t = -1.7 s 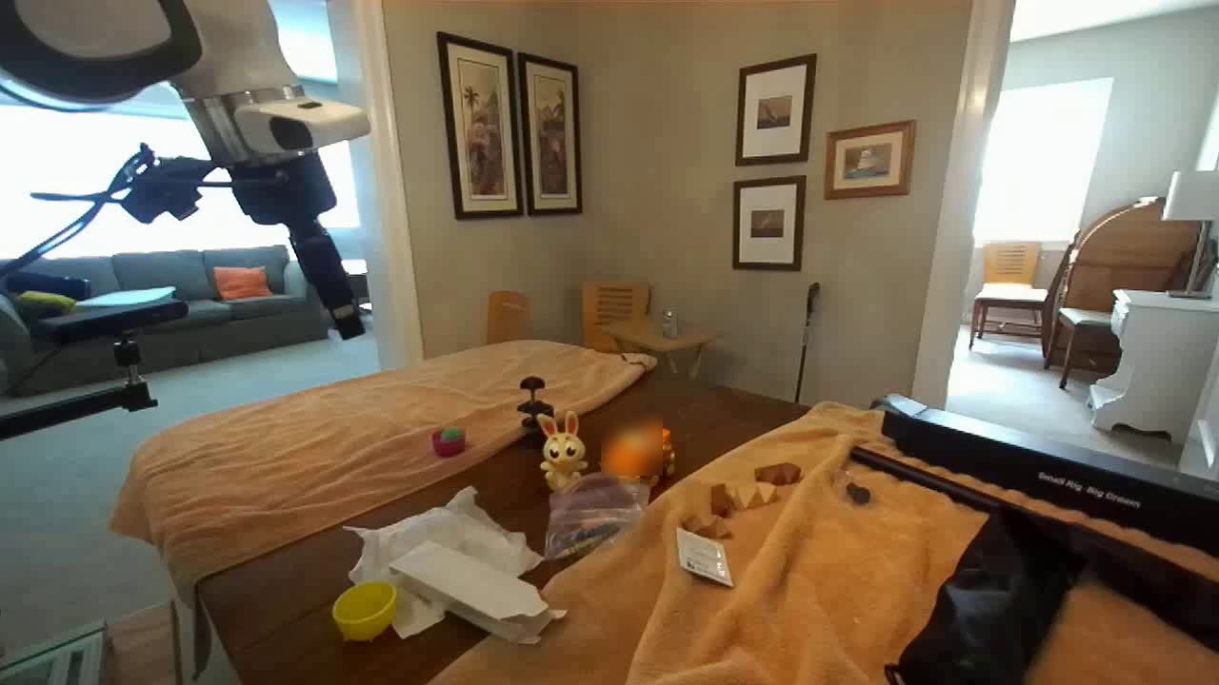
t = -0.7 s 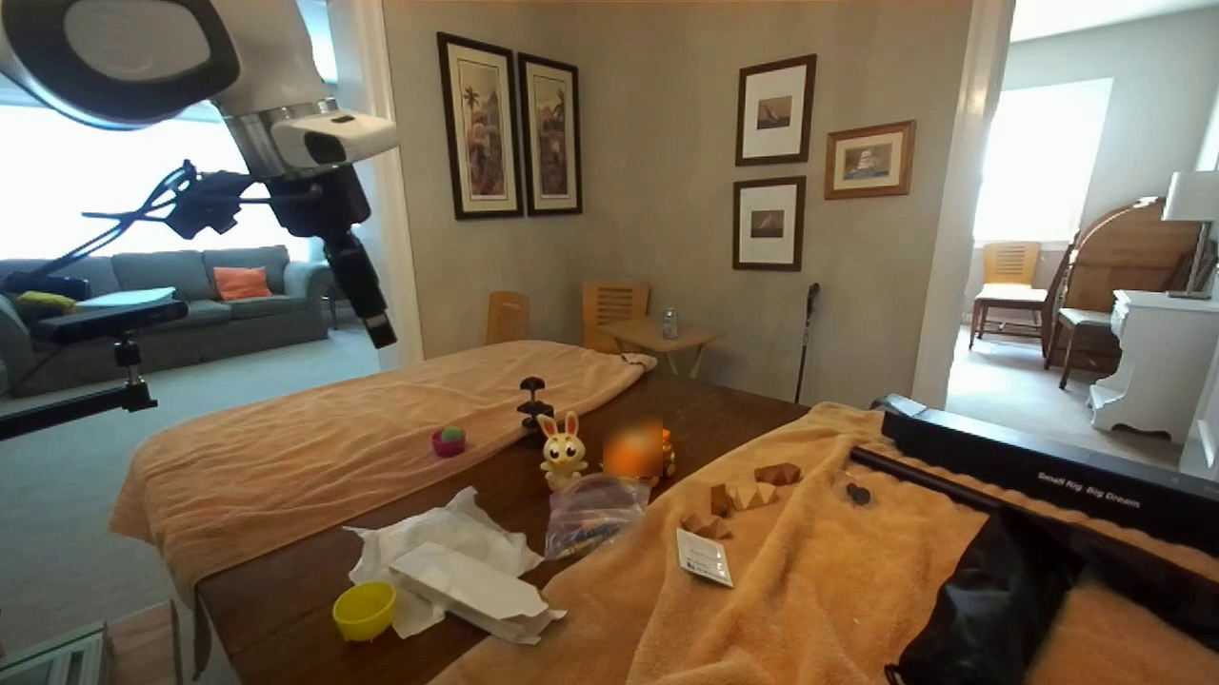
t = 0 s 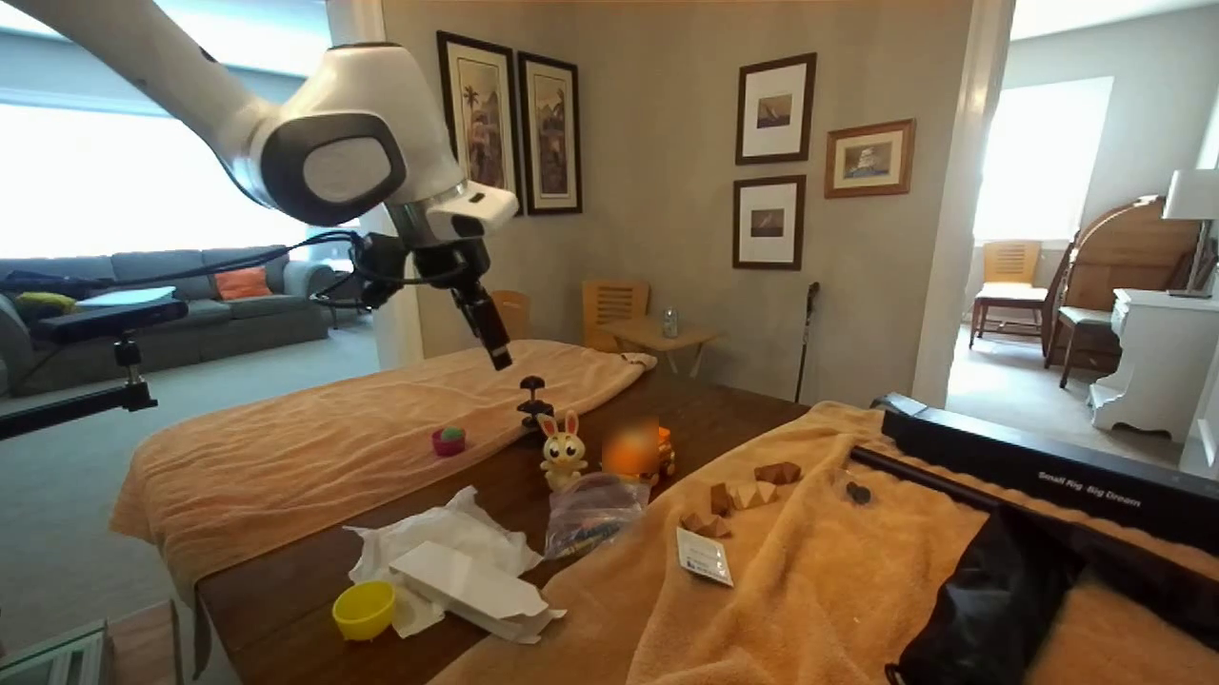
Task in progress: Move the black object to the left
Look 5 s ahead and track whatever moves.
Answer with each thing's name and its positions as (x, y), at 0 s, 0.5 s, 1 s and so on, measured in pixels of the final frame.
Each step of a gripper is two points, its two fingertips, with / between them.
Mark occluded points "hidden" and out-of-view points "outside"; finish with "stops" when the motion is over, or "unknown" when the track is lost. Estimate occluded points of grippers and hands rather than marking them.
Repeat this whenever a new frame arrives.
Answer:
gripper: (503, 365)/(483, 335) (507, 367)/(487, 337) (512, 367)/(481, 336) (539, 361)/(502, 336) (554, 370)/(517, 347) (536, 373)/(495, 351) (549, 375)/(503, 362) (550, 369)/(505, 358) (548, 379)/(502, 373) (549, 379)/(508, 376) (548, 382)/(515, 380)

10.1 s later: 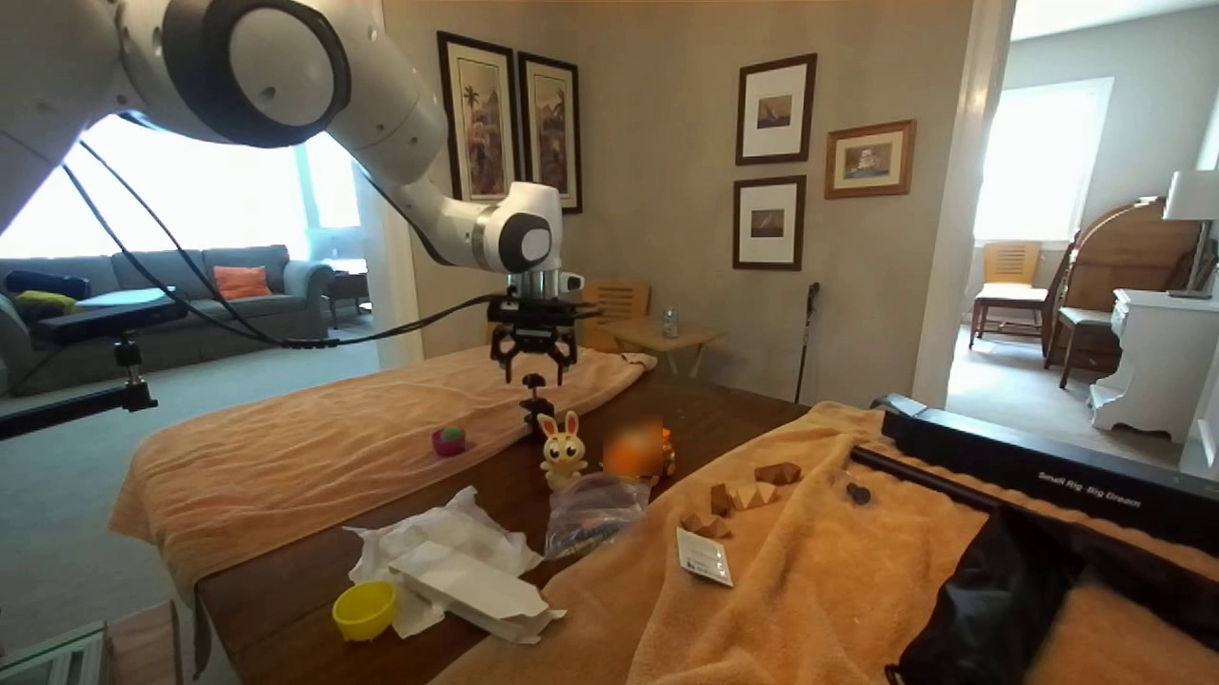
gripper: (559, 383)/(512, 381) (548, 387)/(518, 386) (551, 385)/(527, 384) (554, 384)/(534, 380) (545, 385)/(529, 378) (526, 387)/(515, 376) (524, 387)/(510, 372) (515, 379)/(486, 361) (532, 381)/(490, 370) (547, 372)/(501, 370) (538, 385)/(496, 385)

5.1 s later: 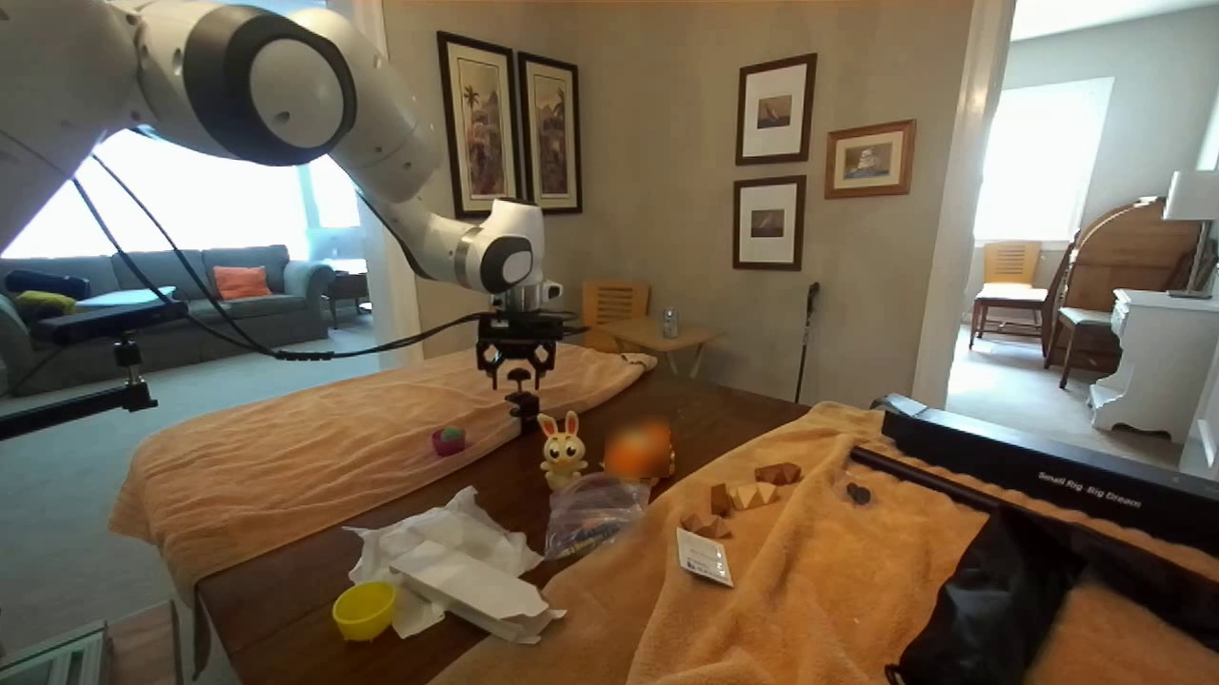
gripper: (536, 386)/(497, 387) (539, 383)/(505, 384) (544, 379)/(504, 380) (538, 382)/(515, 383) (551, 379)/(529, 380) (554, 380)/(535, 377) (551, 382)/(535, 376) (539, 383)/(521, 374) (509, 350)/(477, 338) (503, 332)/(475, 314) (496, 351)/(461, 329)

